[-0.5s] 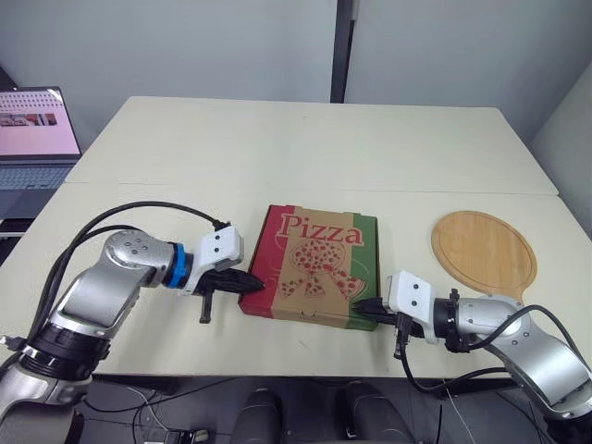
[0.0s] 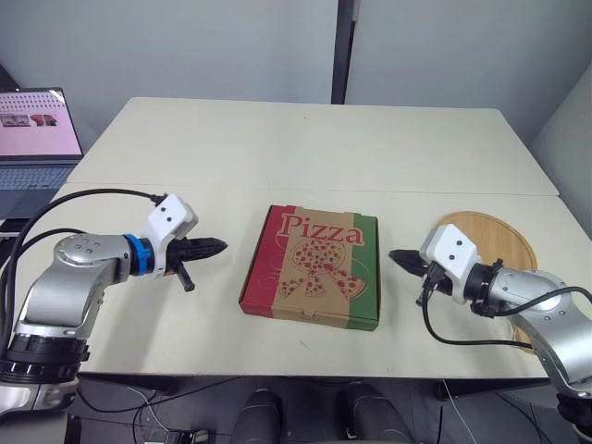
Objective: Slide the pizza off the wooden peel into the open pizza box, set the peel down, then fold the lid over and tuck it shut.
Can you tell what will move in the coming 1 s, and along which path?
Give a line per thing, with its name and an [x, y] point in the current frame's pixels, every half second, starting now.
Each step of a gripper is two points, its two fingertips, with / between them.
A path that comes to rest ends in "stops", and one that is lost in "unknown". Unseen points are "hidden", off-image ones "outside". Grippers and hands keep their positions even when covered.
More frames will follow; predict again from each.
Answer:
left gripper: [228, 244]/[227, 247] [249, 278]/[247, 283] [243, 275]/[242, 277]
right gripper: [388, 254]/[389, 252] [379, 277]/[380, 273] [382, 270]/[383, 267]

